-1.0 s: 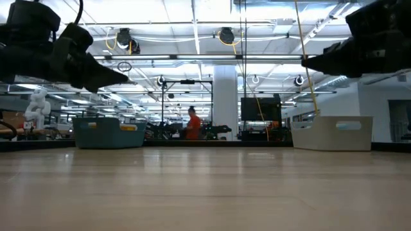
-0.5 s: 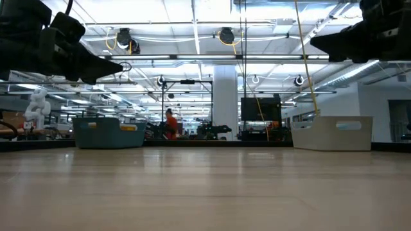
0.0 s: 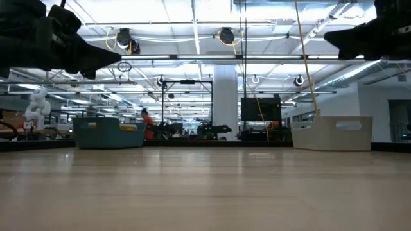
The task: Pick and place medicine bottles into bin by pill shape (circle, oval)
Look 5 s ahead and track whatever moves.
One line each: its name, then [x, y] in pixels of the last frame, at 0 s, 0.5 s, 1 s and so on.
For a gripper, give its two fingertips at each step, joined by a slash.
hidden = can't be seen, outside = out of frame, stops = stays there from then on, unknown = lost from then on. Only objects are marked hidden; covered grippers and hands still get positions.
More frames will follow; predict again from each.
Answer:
robot's left gripper: [122, 57]/[122, 57] [121, 52]/[121, 51] [121, 52]/[121, 51] [114, 60]/[114, 60] [106, 64]/[106, 64] [97, 55]/[97, 55] [99, 59]/[99, 59] stops
robot's right gripper: [325, 47]/[325, 47] [325, 53]/[325, 53] [318, 68]/[318, 68] stops

